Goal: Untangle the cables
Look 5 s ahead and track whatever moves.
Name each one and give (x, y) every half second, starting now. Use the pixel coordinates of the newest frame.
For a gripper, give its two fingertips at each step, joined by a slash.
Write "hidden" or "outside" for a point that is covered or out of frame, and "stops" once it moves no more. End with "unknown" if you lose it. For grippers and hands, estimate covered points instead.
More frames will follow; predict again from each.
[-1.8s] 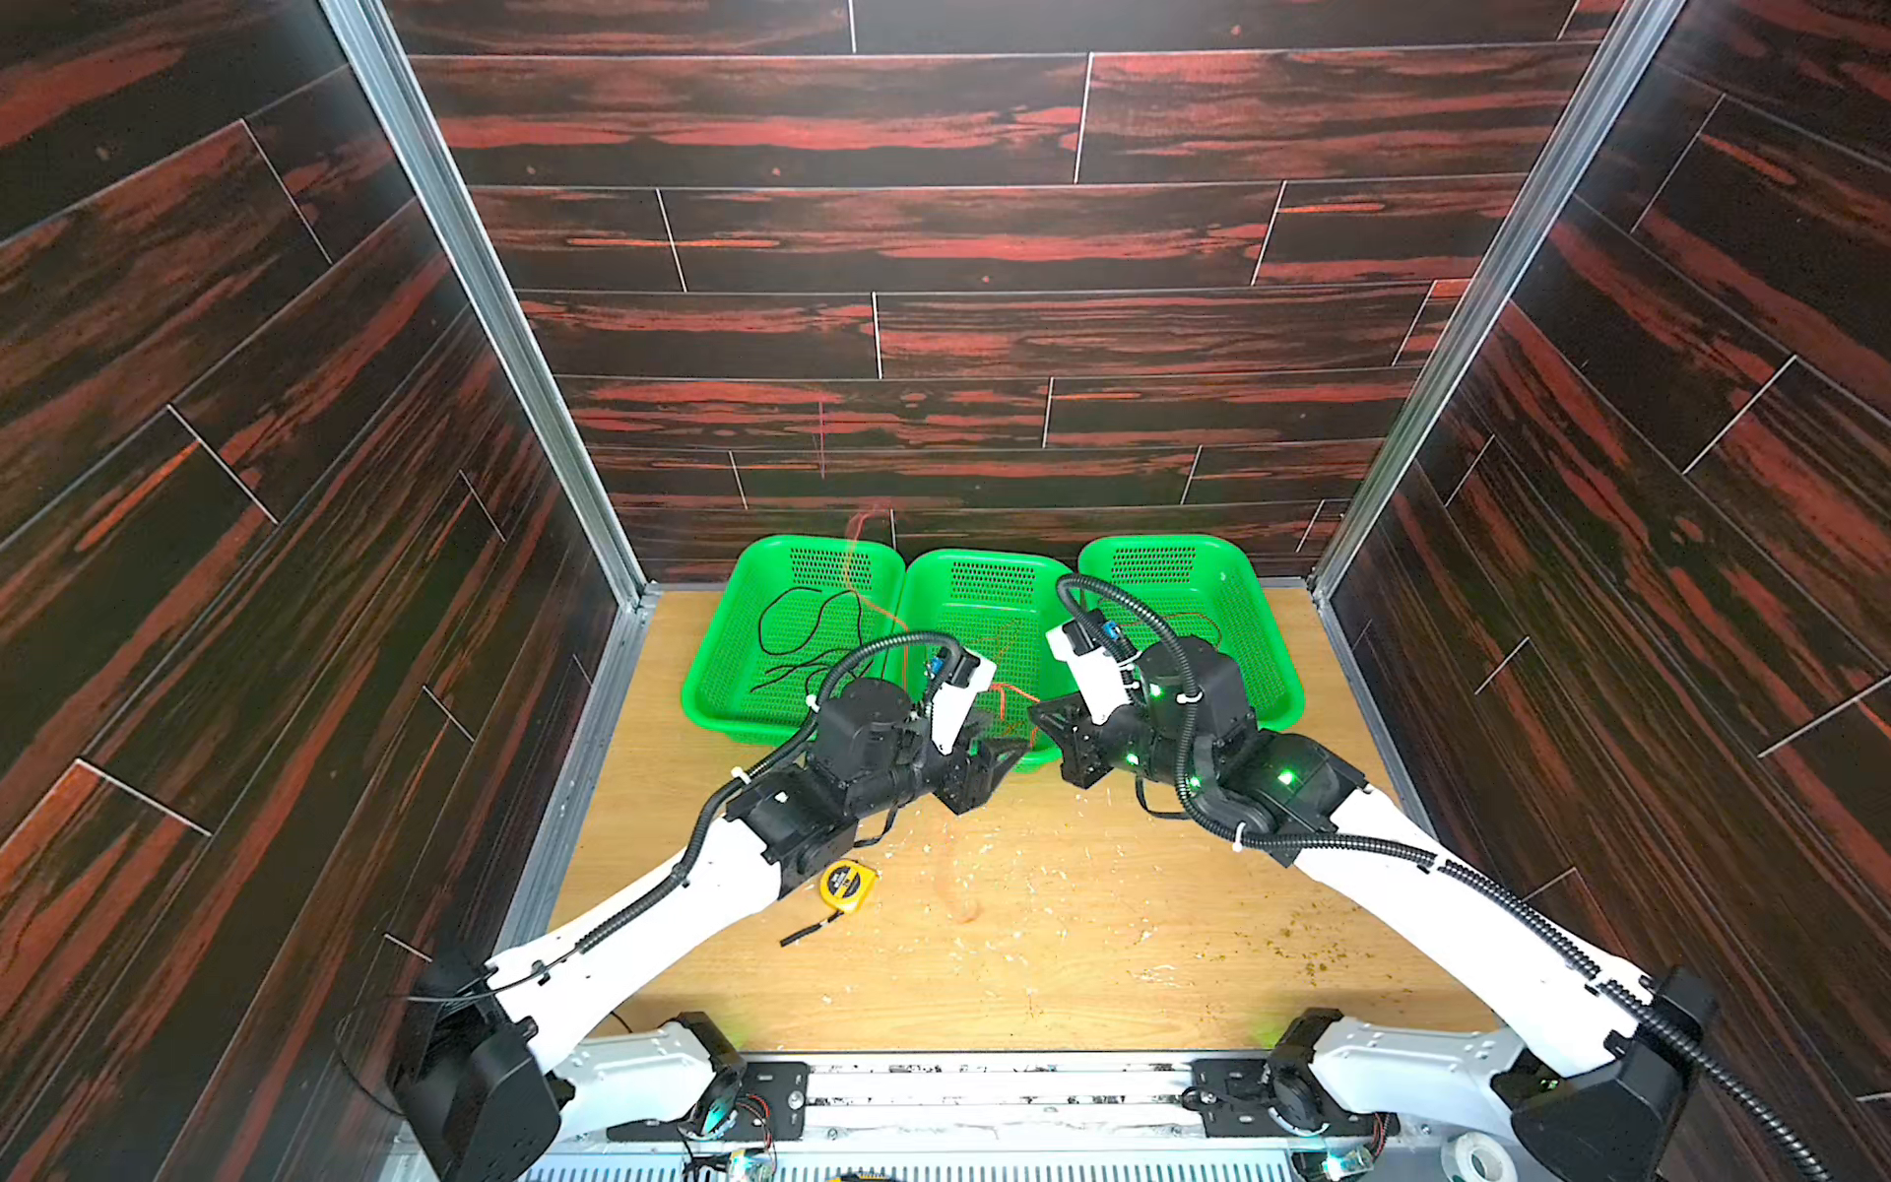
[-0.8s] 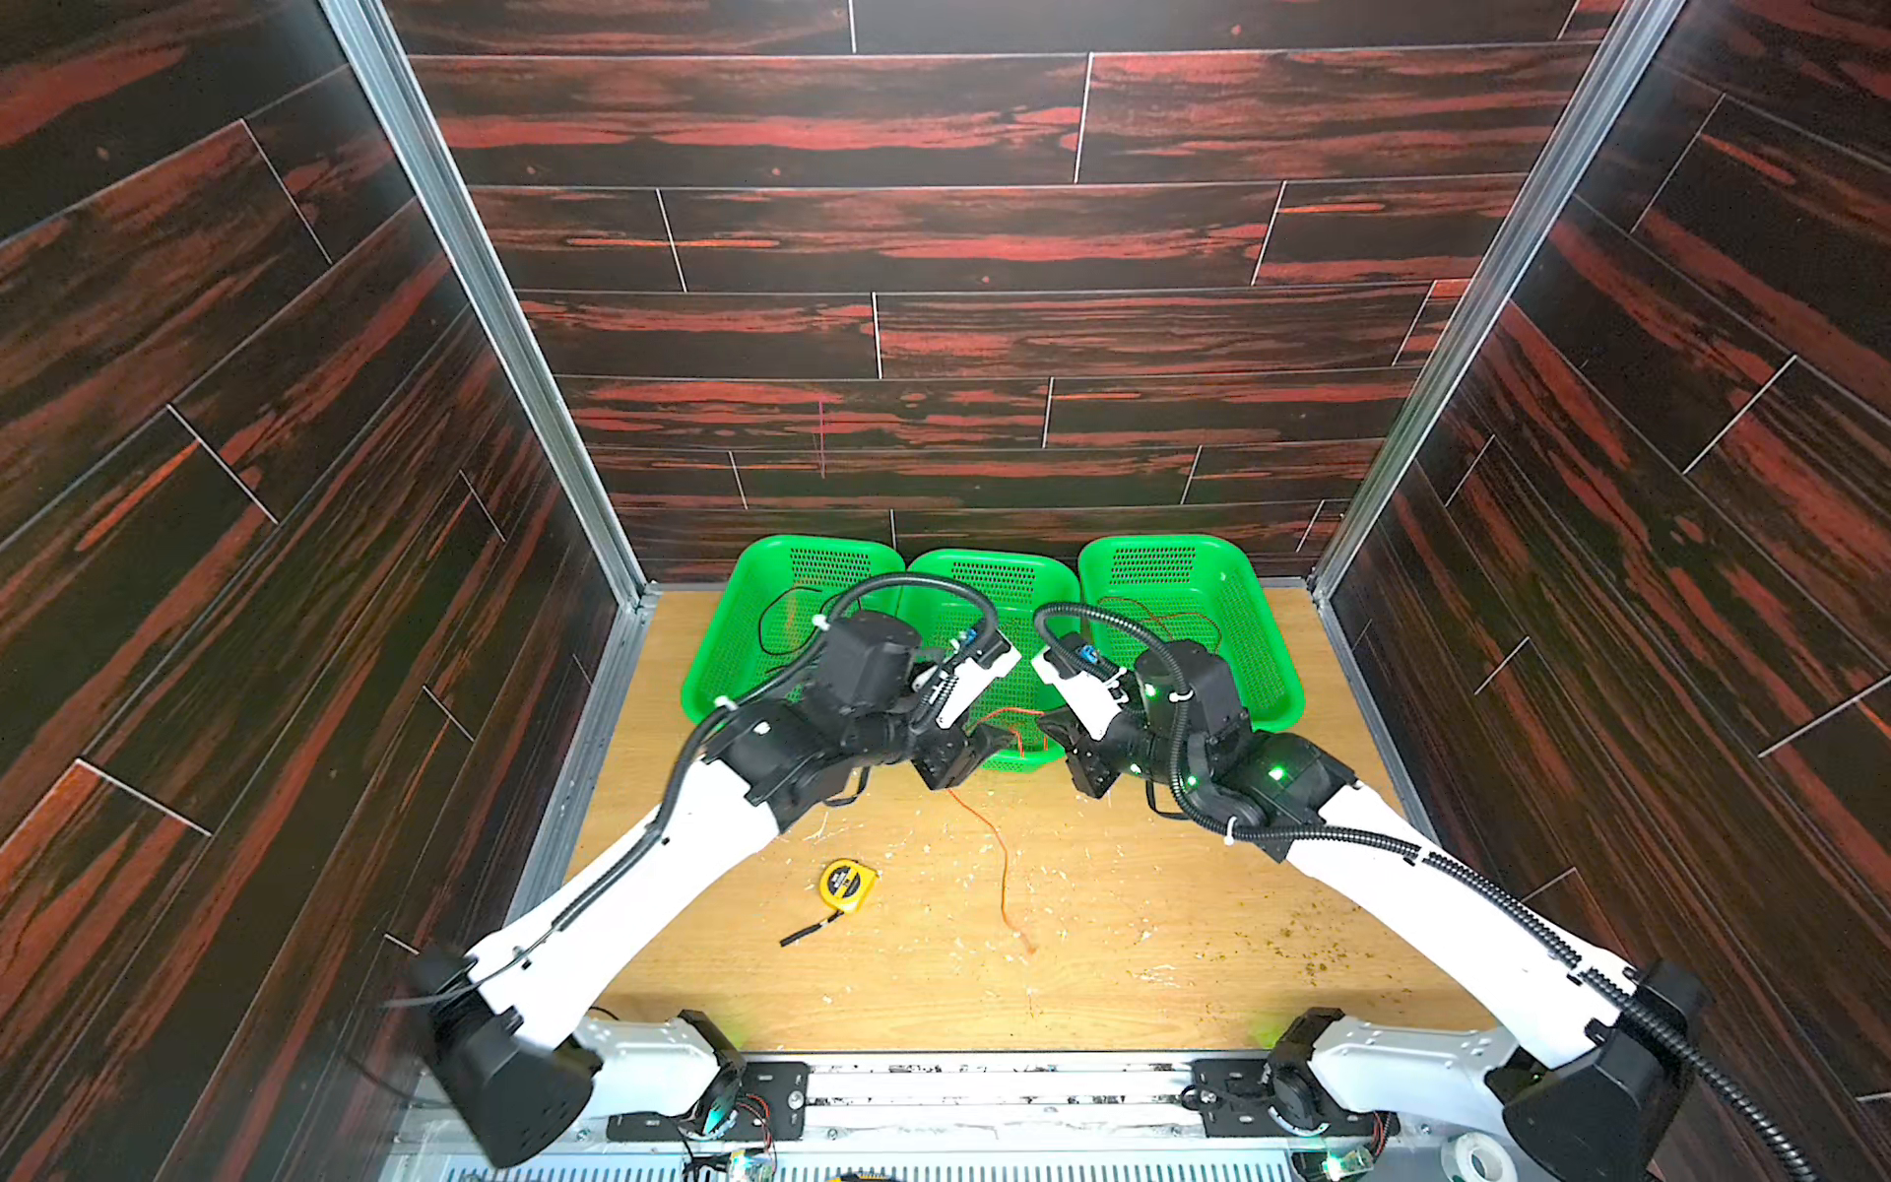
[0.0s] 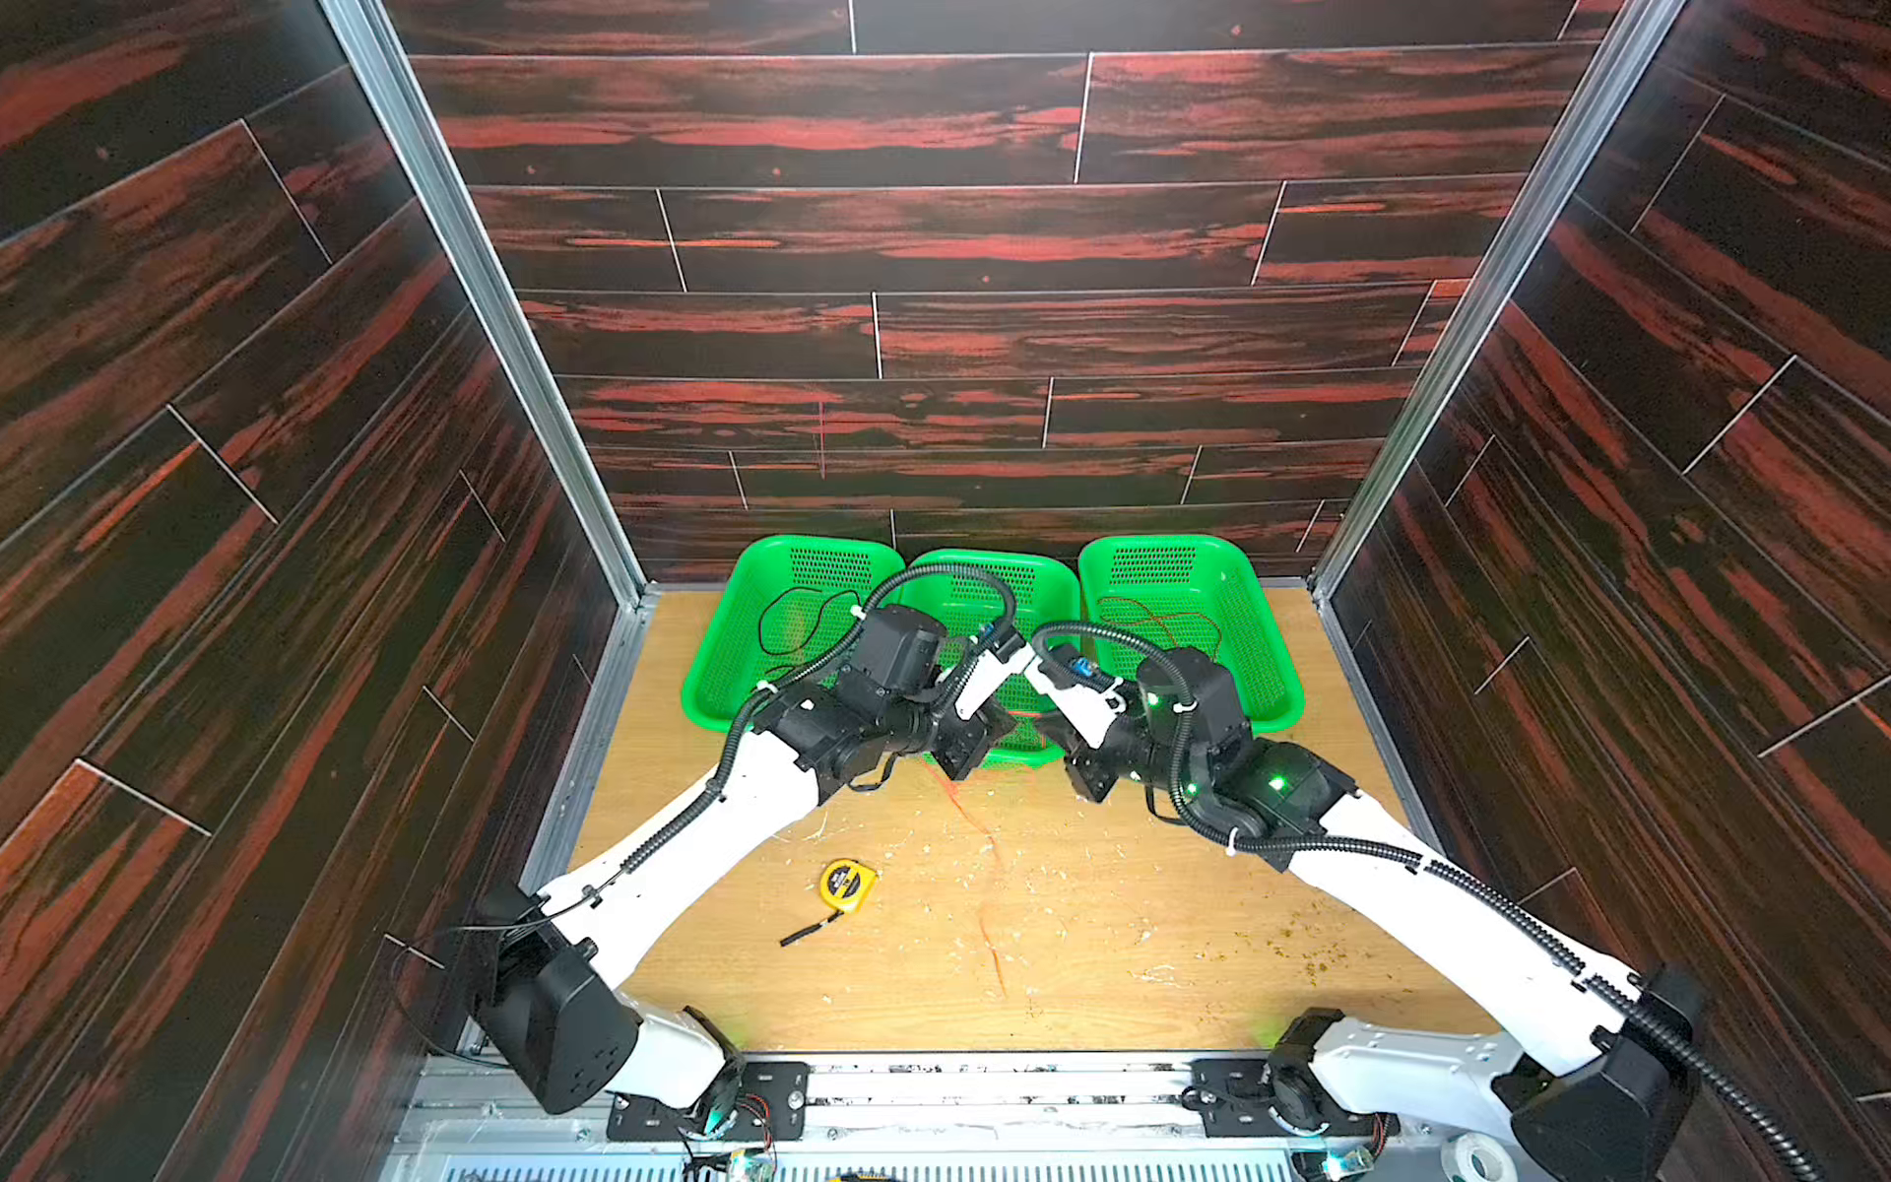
orange cable: (981, 836) (978, 830) (999, 827) (1013, 827) (1081, 813) (934, 827) (965, 835) (996, 842) (1036, 754) (1067, 774) (1066, 795)
red cable: (1028, 718) (1028, 697) (1038, 670) (1040, 665) (1040, 665) (1043, 674) (1036, 675) (1028, 677) (1049, 683) stops
robot's left gripper: (1008, 720)/(1011, 723) (1016, 699)/(1017, 700) (1026, 673)/(1027, 674) (1029, 668)/(1030, 670) (1028, 670)/(1030, 670) (1035, 700)/(1036, 701) (1038, 709)/(1040, 710) (1037, 717)/(1038, 718) (1046, 741)/(1072, 787) (938, 723)/(979, 759) (940, 724)/(979, 766)
robot's right gripper: (1037, 716)/(1037, 716) (1111, 722)/(1142, 705) (993, 798)/(1010, 762) (980, 748)/(994, 722) (999, 727)/(999, 726) (1027, 696)/(1027, 696) (1016, 689)/(1016, 689) (1012, 692)/(1012, 692) (1049, 679)/(1049, 679) (1050, 681)/(1050, 681) (1036, 707)/(1036, 707)

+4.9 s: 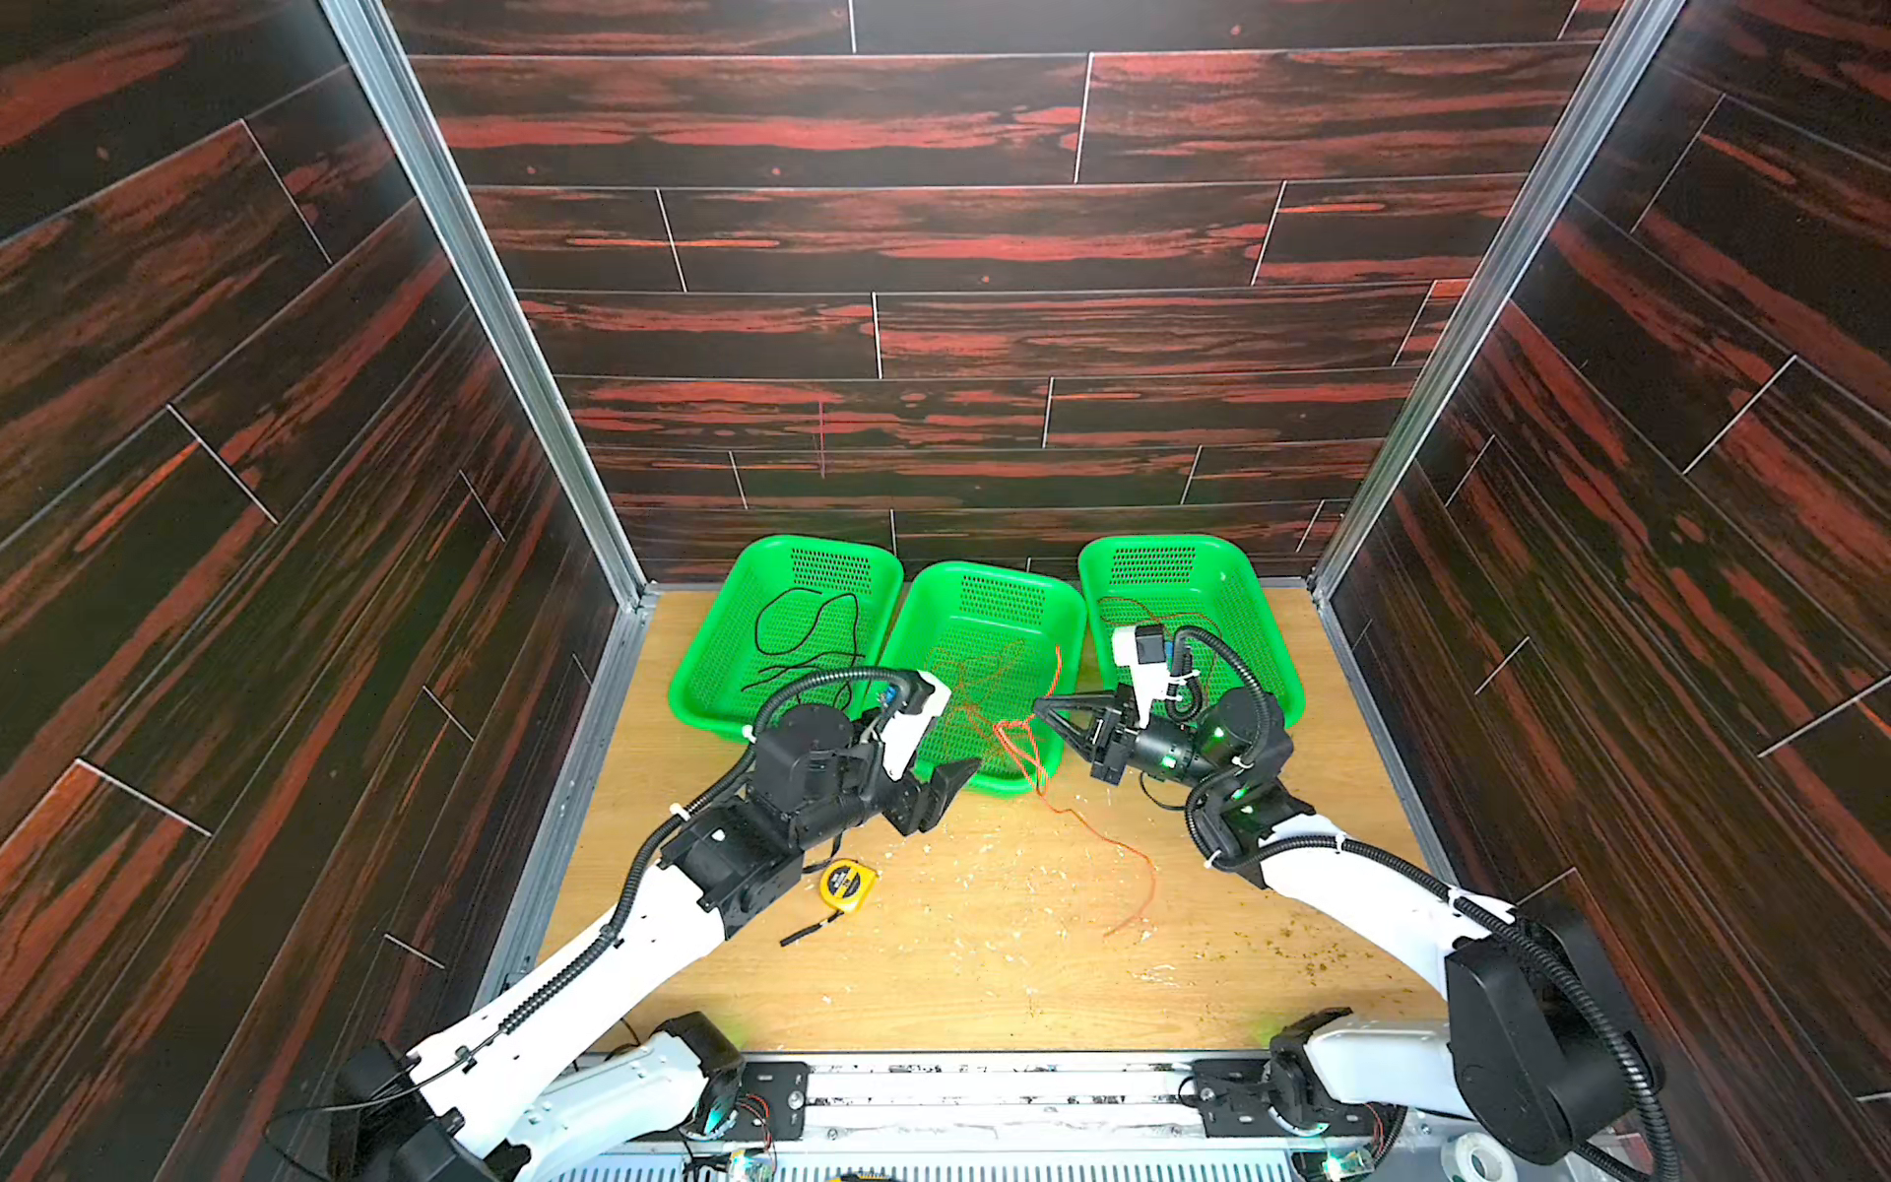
orange cable: (1070, 798) (1050, 782) (1031, 766) (1019, 743) (1019, 722) (1035, 712) (1043, 721) (1061, 730) (1071, 736) stops
green basket: (975, 674) (975, 684) (975, 694) (973, 704) (968, 709) (966, 707) (966, 722) stops
orange cable: (966, 694) (966, 707) (966, 719) (964, 732) (959, 739) (957, 739) (955, 753) stops
robot's left gripper: (936, 725)/(978, 763) (966, 712)/(999, 762) (996, 735)/(1002, 746) (996, 718)/(998, 721) (981, 703)/(983, 706) (991, 697)/(993, 700) (1013, 725)/(1014, 728) (1019, 726)/(1020, 729) (1035, 755)/(1036, 759) stops
robot's right gripper: (1038, 702)/(1038, 702) (1029, 708)/(1029, 708) (1025, 715)/(1025, 715) (1029, 713)/(1034, 696) (1025, 735)/(1038, 718) (1028, 730)/(1029, 730) (1038, 680)/(1039, 680) (1028, 658)/(1034, 650) (1112, 628)/(1143, 614) (1226, 606)/(1265, 608) (1093, 644)/(1113, 630)

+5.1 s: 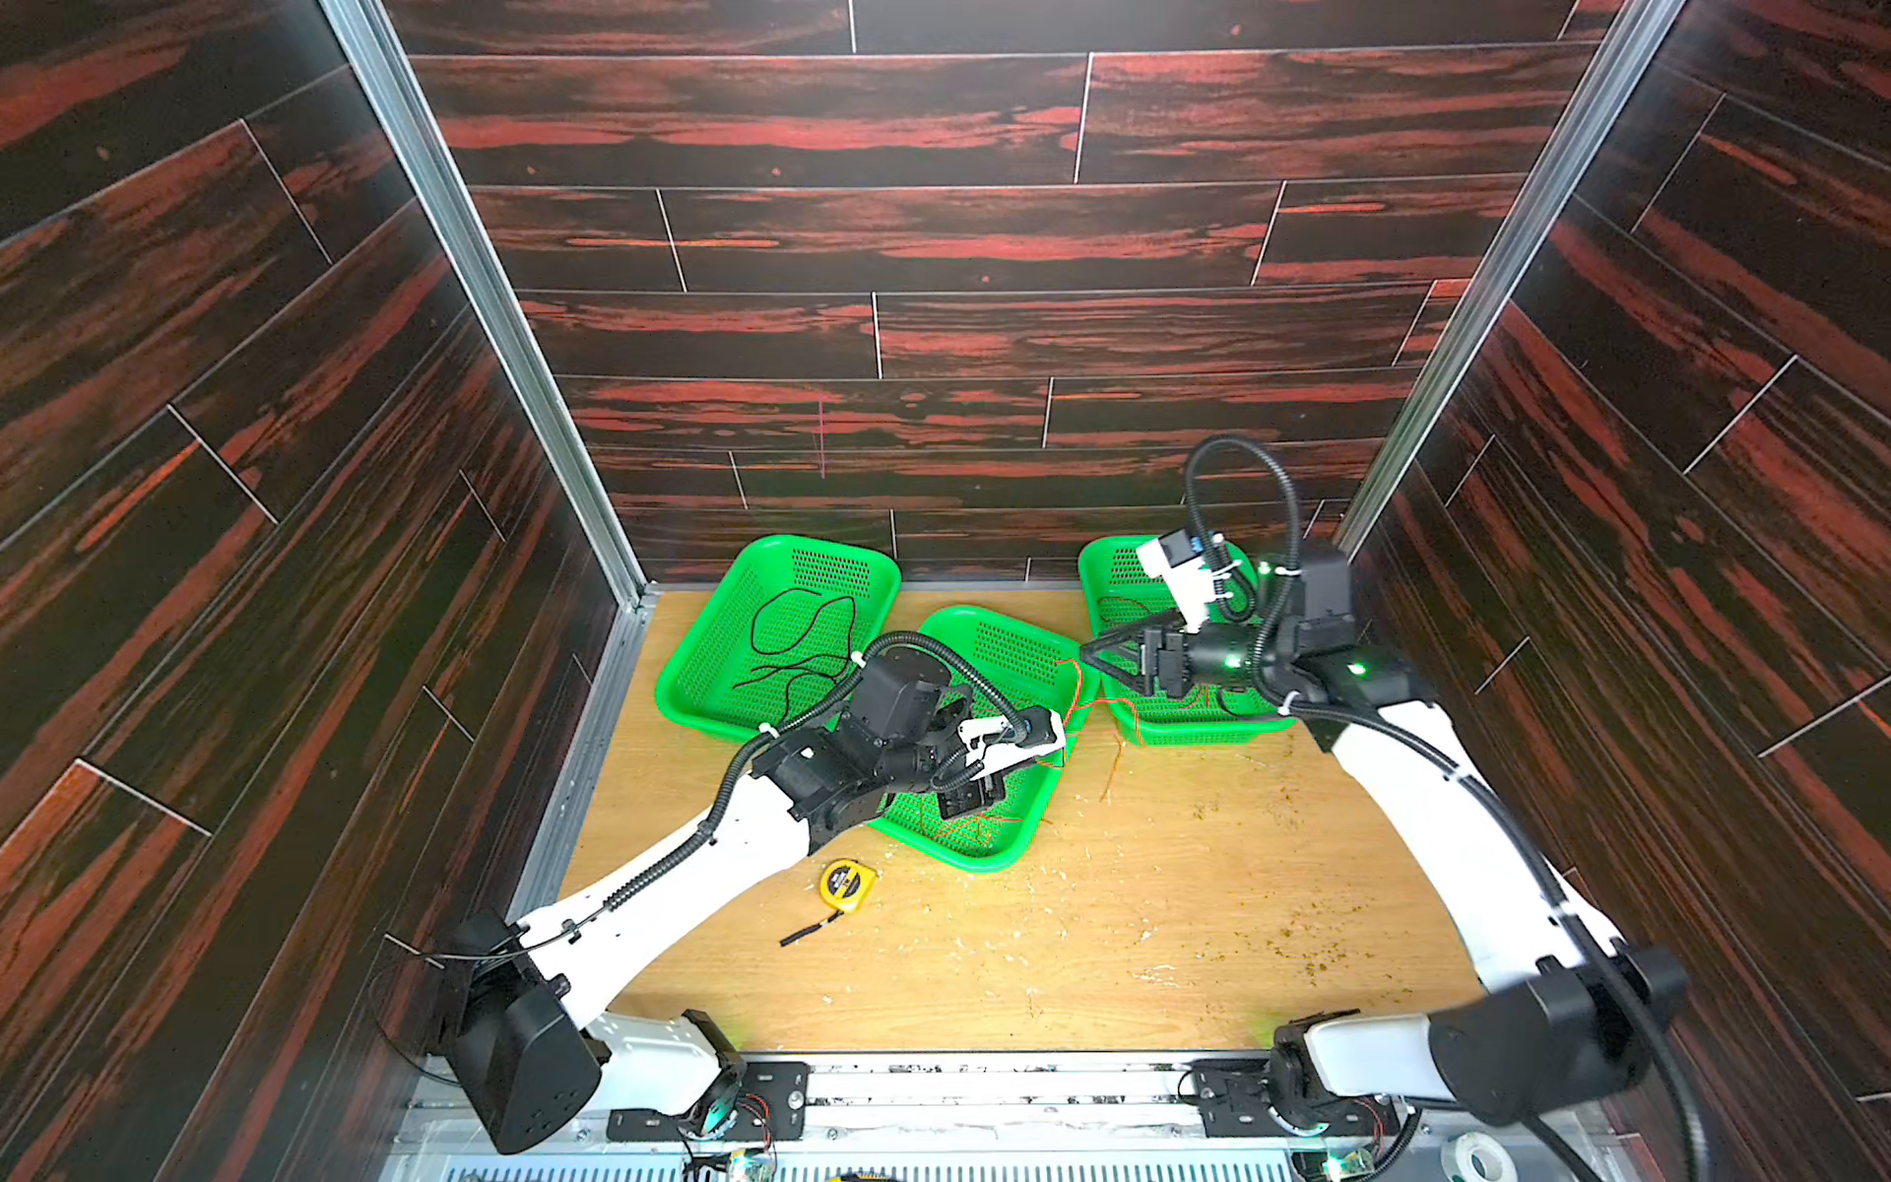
orange cable: (1078, 733) (1078, 724) (1075, 716) (1067, 711) (1058, 705) (1059, 703) (1067, 703) (1075, 711) (1078, 714) (1080, 710) (1096, 690)
red cable: (1073, 686) (1073, 682) (1071, 680) (1068, 680) (1065, 680) (1067, 681) (1073, 683) (1080, 691) (1086, 694) (1094, 684) (1112, 643)
robot's left gripper: (1032, 759)/(1033, 763) (1034, 756)/(1035, 760) (1015, 709)/(1017, 712) (1016, 681)/(1018, 683) (1027, 686)/(1029, 688) (1026, 704)/(1027, 707) (1009, 697)/(1010, 700) (1020, 713)/(1021, 716) (1034, 714)/(1035, 717) (1039, 711)/(1040, 715) (1049, 692)/(1050, 695)
robot's right gripper: (1084, 650)/(1103, 637) (1057, 654)/(1061, 651) (1085, 651)/(1085, 650) (1082, 716)/(1082, 716) (1091, 686)/(1091, 686) (1112, 693)/(1133, 686) (1129, 700)/(1154, 683) (1109, 692)/(1133, 675) (1093, 695)/(1109, 683) (1099, 698)/(1105, 693) (1145, 603)/(1145, 603)

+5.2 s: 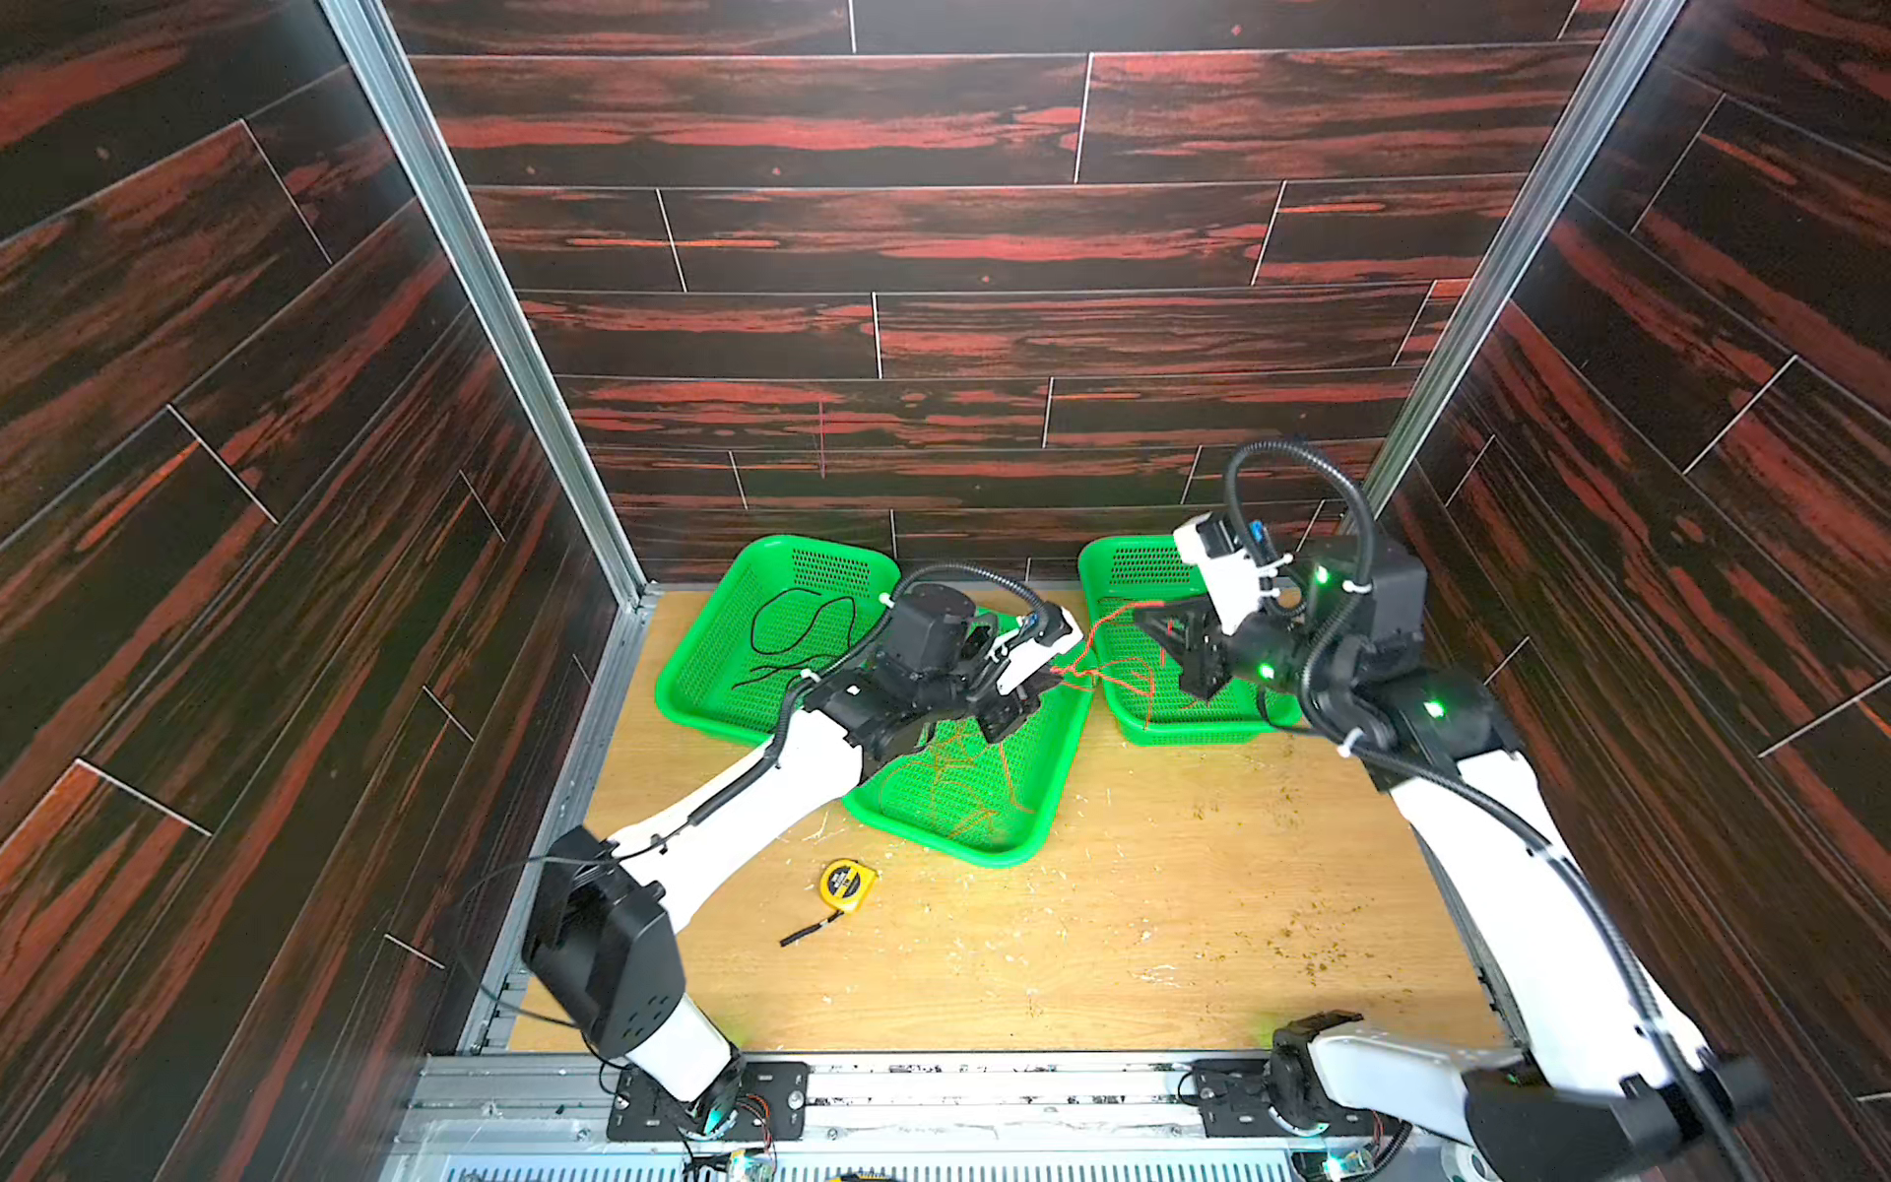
orange cable: (1105, 677) (1110, 660) (1111, 654) (1121, 663) (1134, 664) (1147, 643) (1152, 650) (1141, 666) (1127, 680) (1111, 718) (1104, 728)
red cable: (1120, 621) (1120, 635) (1126, 625) (1139, 637) (1159, 624) (1186, 582) (1186, 618) (1145, 646) (1124, 644) (1119, 657) (1114, 675)
orange cable: (966, 762) (982, 746) (987, 741) (985, 748) (982, 752) (979, 738) (997, 745) stops
robot's left gripper: (1055, 674)/(1056, 677) (1055, 633)/(1057, 635) (1053, 621)/(1055, 623) (1069, 655)/(1071, 657) (1061, 697)/(1062, 700) (1075, 661)/(1076, 664) (1086, 649)/(1088, 652) (1076, 645)/(1077, 647) (1046, 643)/(1048, 645) (1057, 678)/(1058, 681) (1074, 693)/(1075, 697)
robot's right gripper: (1143, 611)/(1144, 611) (1135, 730)/(1136, 730) (1124, 737)/(1125, 737) (1153, 675)/(1153, 675) (1141, 620)/(1142, 620) (1184, 549)/(1184, 549) (1199, 596)/(1199, 595) (1171, 743)/(1171, 743) (1176, 729)/(1201, 722) (1186, 683)/(1221, 657) (1086, 715)/(1112, 688)

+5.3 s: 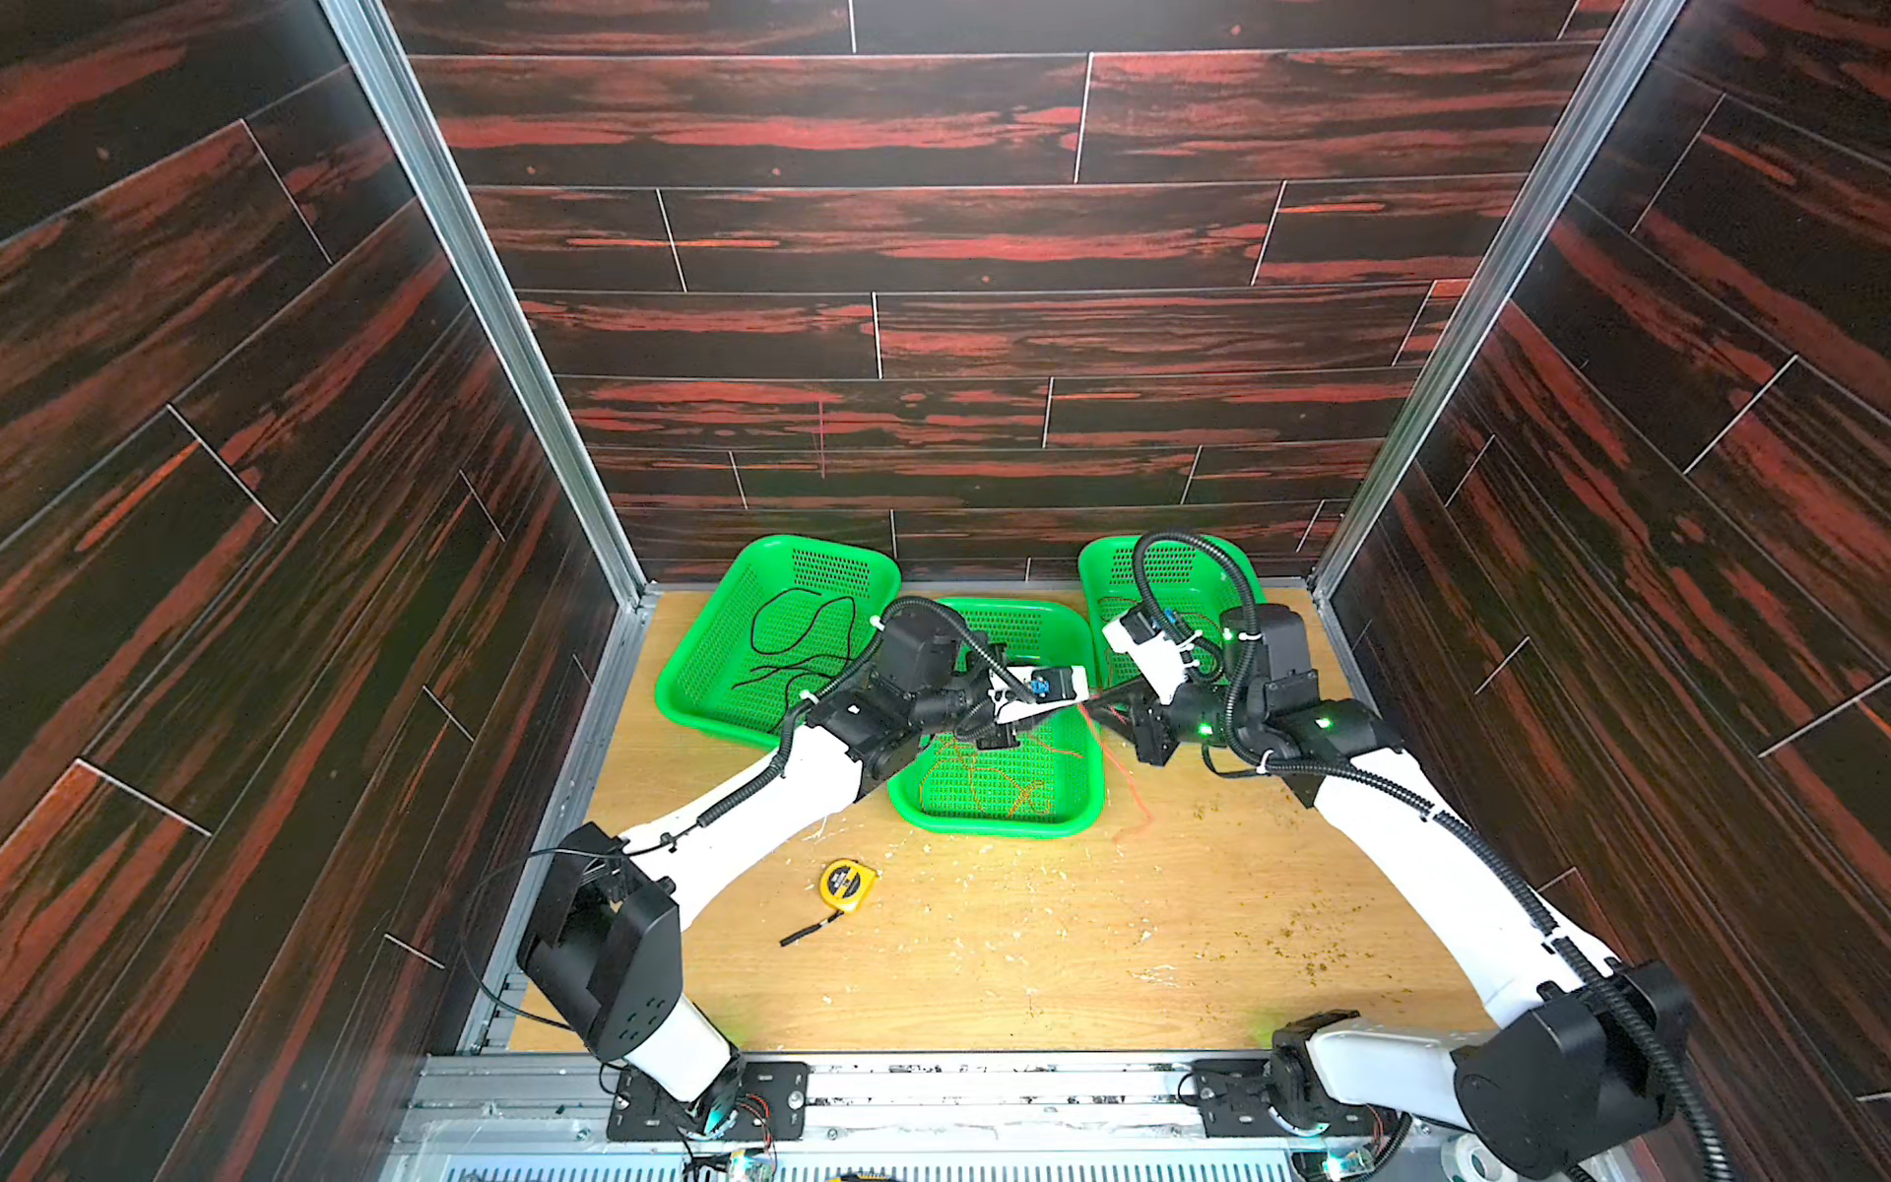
orange cable: (1099, 733) (1096, 738) (1096, 733) (1075, 733) (1061, 709) (1059, 692) (1077, 678) (1110, 690) (1125, 701) stops
red cable: (1111, 686) (1106, 671) (1099, 641) (1090, 638) (1093, 632) (1102, 620) (1156, 597) (1216, 580) (1231, 580) stops
robot's left gripper: (1070, 682)/(1073, 703) (1024, 622)/(1060, 701) (1055, 619)/(1099, 656) (1091, 657)/(1107, 666) (1069, 663)/(1101, 681) (1043, 703)/(1059, 713) (1061, 722)/(1062, 723) (1064, 766)/(1064, 767) (1015, 725)/(1016, 726) (1024, 734)/(1025, 735) (1067, 748)/(1067, 749)
robot's right gripper: (1087, 703)/(1089, 701) (1105, 673)/(1105, 672) (1110, 647)/(1110, 647) (1103, 645)/(1104, 645) (1113, 645)/(1113, 645) (1111, 638)/(1112, 638) (1206, 572)/(1206, 572) (1301, 551)/(1301, 551) (1356, 548)/(1357, 548) (1312, 574)/(1312, 574) (1286, 583)/(1286, 583)

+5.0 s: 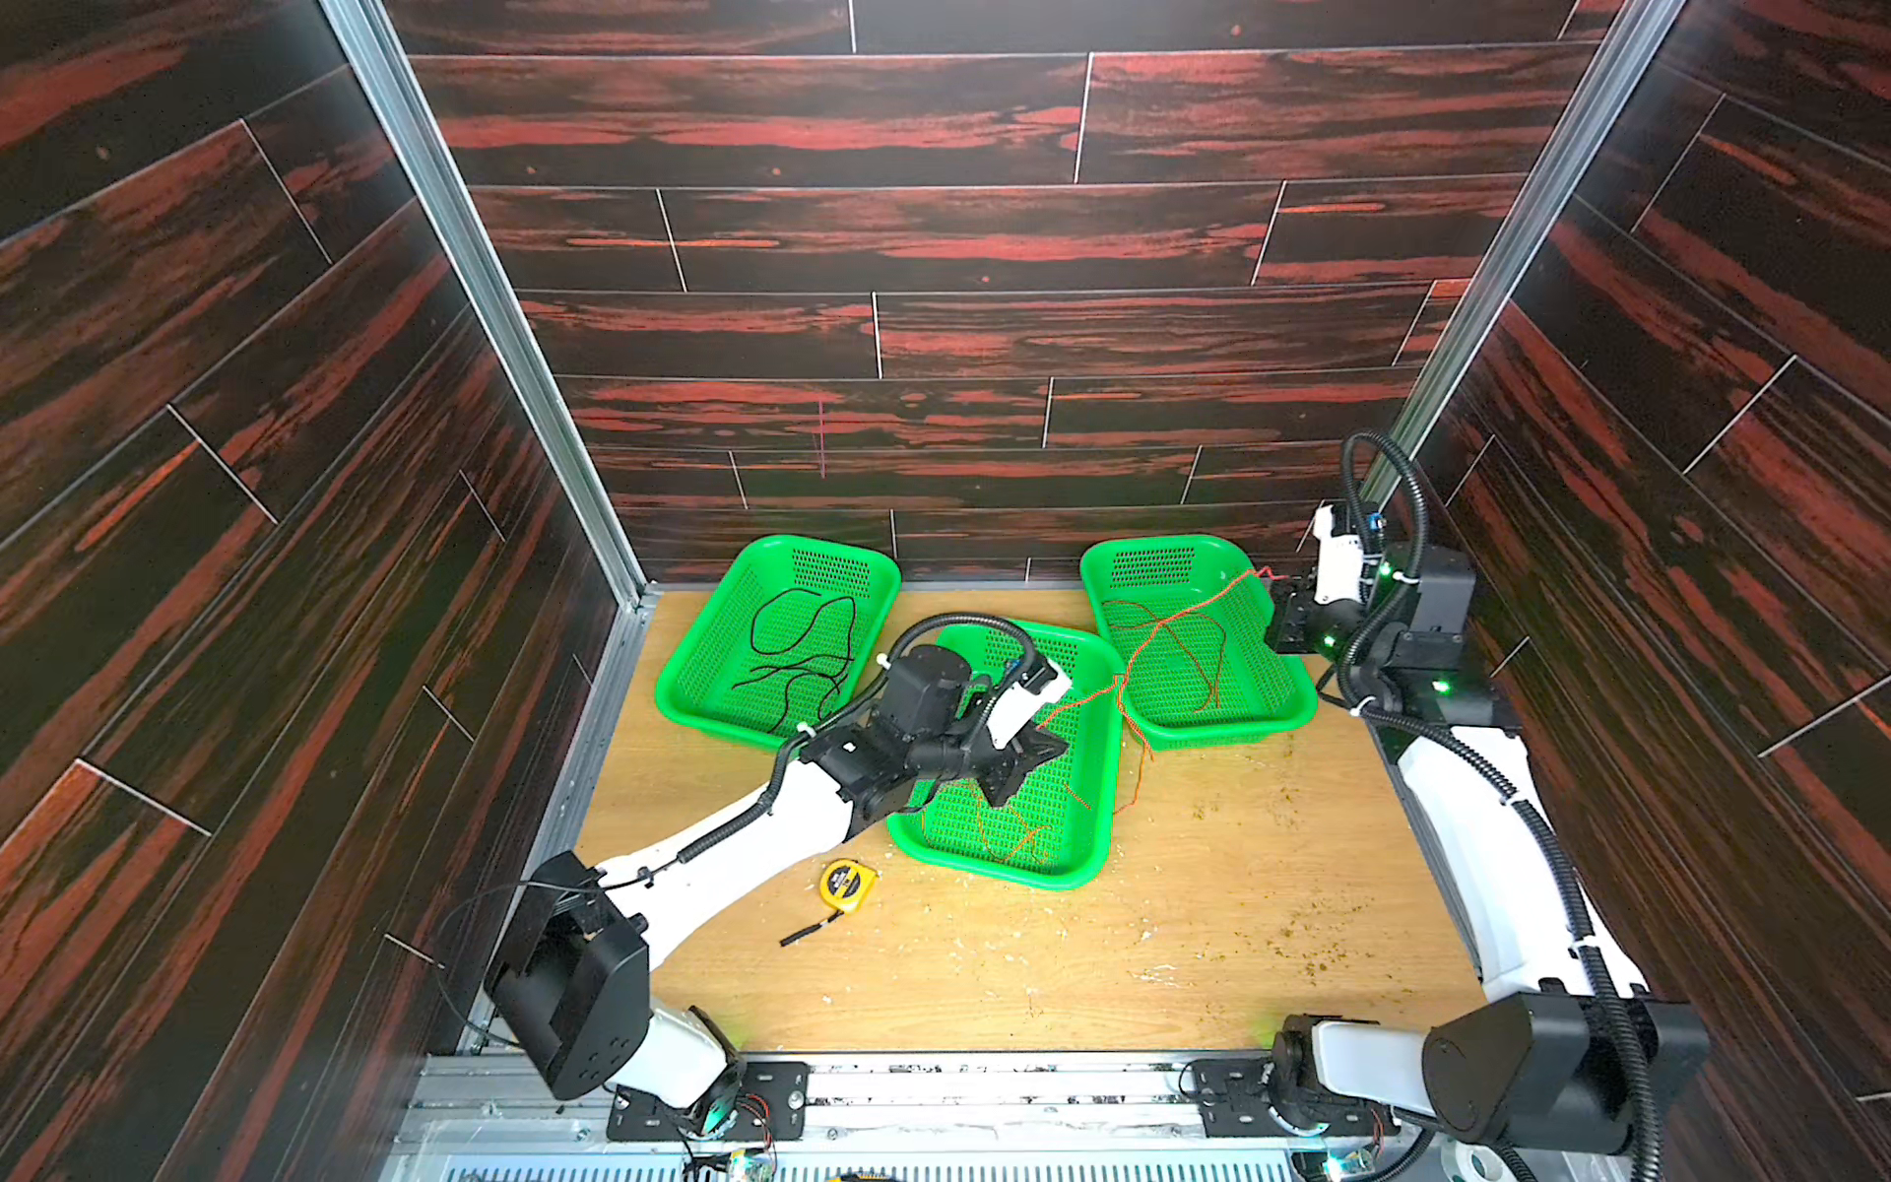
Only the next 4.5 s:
orange cable: (1132, 703) (1146, 697) (1141, 668) (1327, 662) (1249, 678) (1198, 706) (1173, 736) (1156, 740) (1151, 708) (1140, 686)
red cable: (1226, 594) (1200, 556) (1266, 496) (1393, 489) (1365, 507) (1309, 516) (1257, 522) (1229, 519) (1238, 501) (1232, 485)
robot's left gripper: (1067, 748)/(1067, 749) (1089, 803)/(1089, 804) (1051, 803)/(1052, 804) (947, 760)/(948, 761) (947, 742)/(948, 743) (1067, 602)/(1103, 651) (1127, 588)/(1165, 636) (1171, 618)/(1180, 630) (1188, 607)/(1188, 608) (1172, 592)/(1173, 593)
robot's right gripper: (1286, 583)/(1286, 583) (1259, 520)/(1259, 520) (1354, 413)/(1354, 413) (1481, 444)/(1481, 444) (1444, 468)/(1445, 468) (1332, 452)/(1333, 452) (1260, 476)/(1260, 476) (1250, 482)/(1250, 482) (1286, 541)/(1350, 532) (1193, 675)/(1227, 679)

